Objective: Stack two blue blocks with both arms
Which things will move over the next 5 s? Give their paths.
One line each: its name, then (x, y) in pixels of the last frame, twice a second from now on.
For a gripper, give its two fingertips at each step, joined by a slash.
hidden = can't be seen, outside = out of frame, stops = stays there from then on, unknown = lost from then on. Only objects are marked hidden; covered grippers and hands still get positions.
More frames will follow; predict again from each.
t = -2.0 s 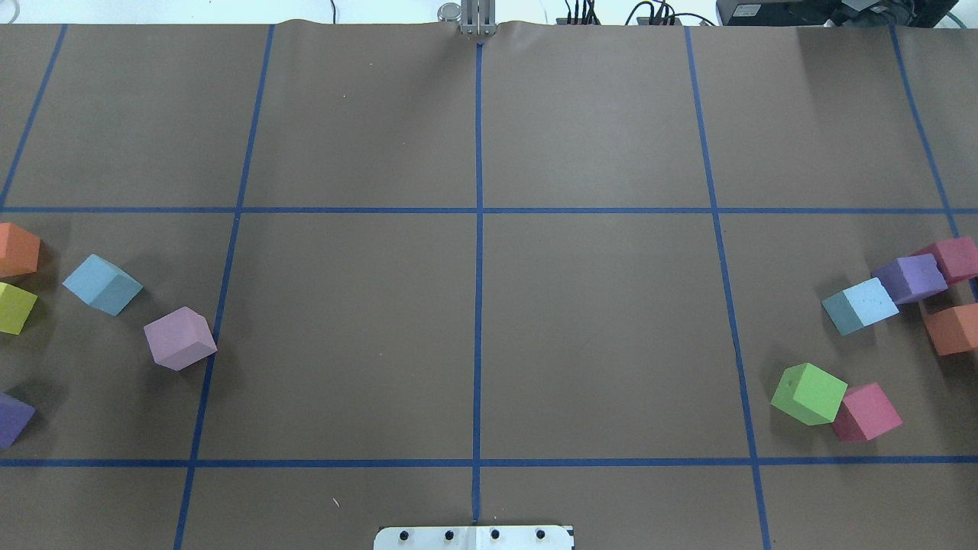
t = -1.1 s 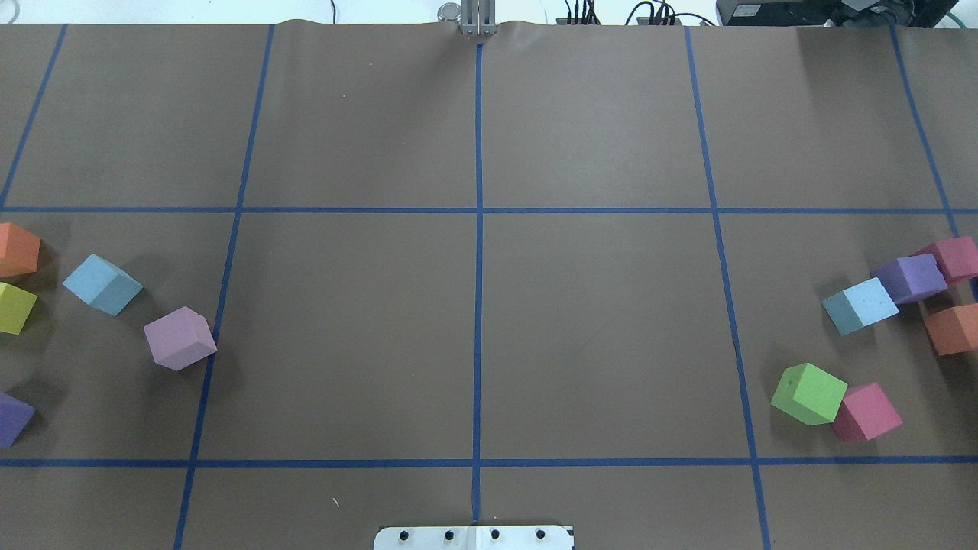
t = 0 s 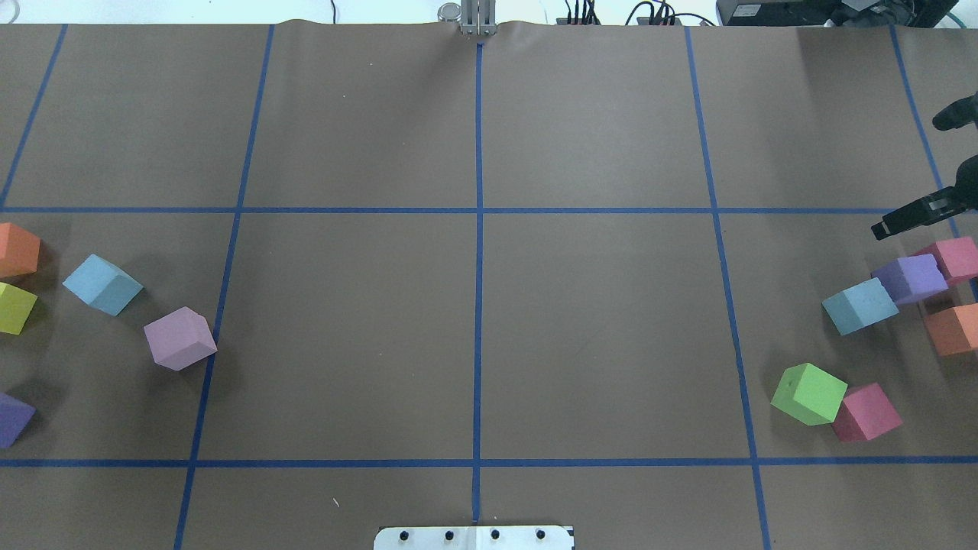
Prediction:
light blue block: (860, 306) (860, 306) (860, 306) (859, 306) (850, 304) (826, 286) (730, 249) (559, 256) (477, 288) (475, 303) (474, 303)
robot's right gripper: (875, 234)/(924, 217) (838, 265)/(890, 249) (839, 304)/(889, 287) (838, 319)/(885, 301) (841, 320)/(873, 308) (805, 289)/(834, 278) (651, 233)/(686, 229) (492, 257)/(528, 259) (457, 302)/(491, 303) (458, 309)/(493, 310) (440, 292)/(499, 293)

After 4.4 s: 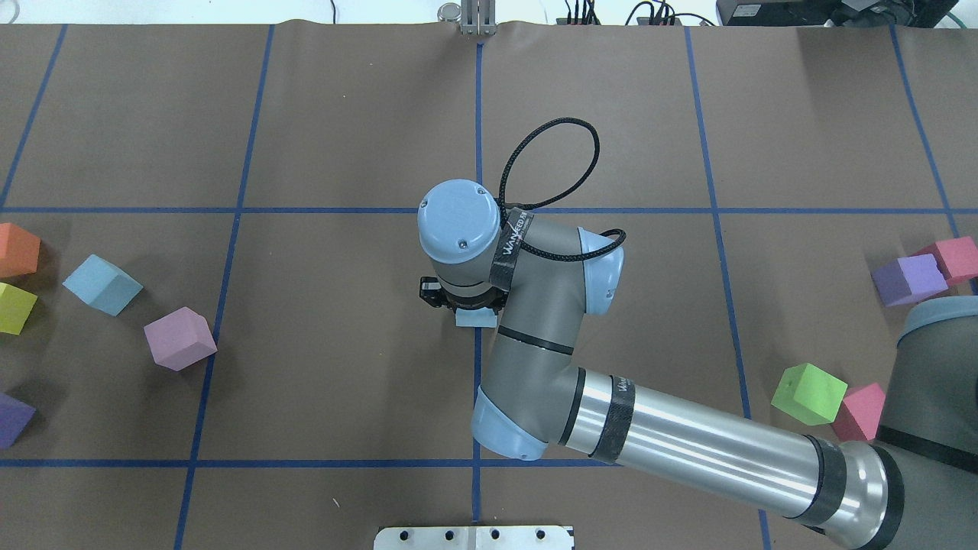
robot's left gripper: outside outside outside outside outside outside (21, 199)/(64, 221) (49, 232)/(90, 258) (71, 258)/(112, 283) (79, 271)/(120, 296) (92, 280)/(121, 298)
robot's right gripper: (458, 309)/(493, 310) (440, 297)/(498, 298) (498, 206)/(564, 204) (732, 133)/(799, 121) outside outside outside outside stops

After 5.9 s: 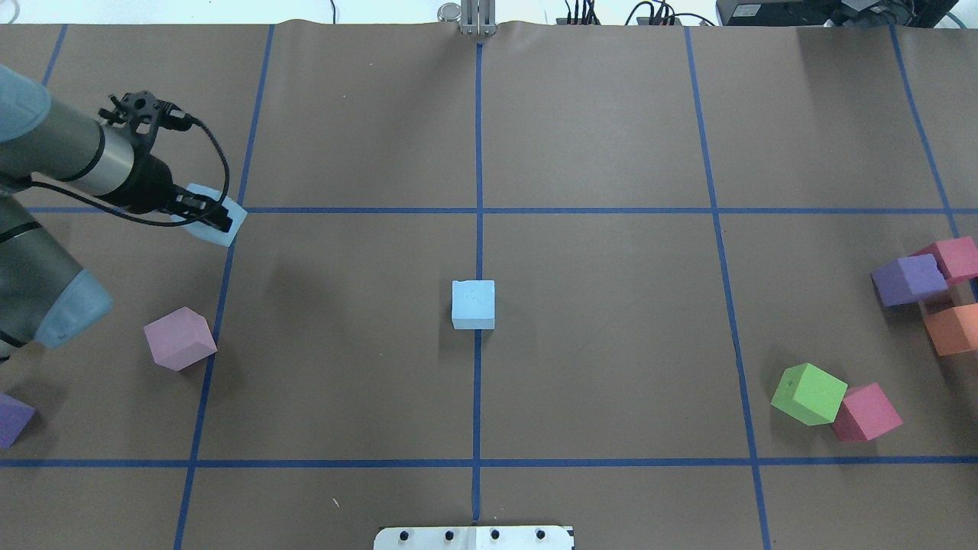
light blue block: (211, 215) (351, 225) (406, 246) (453, 267) (476, 280) stops
robot's left gripper: (200, 221)/(228, 230) (338, 225)/(373, 226) (439, 261)/(475, 258) (461, 283)/(497, 280) (458, 289)/(493, 286) (454, 293)/(495, 290) (451, 300)/(504, 298) (439, 279)/(503, 277) (347, 222)/(412, 228) (126, 164)/(184, 183) outside

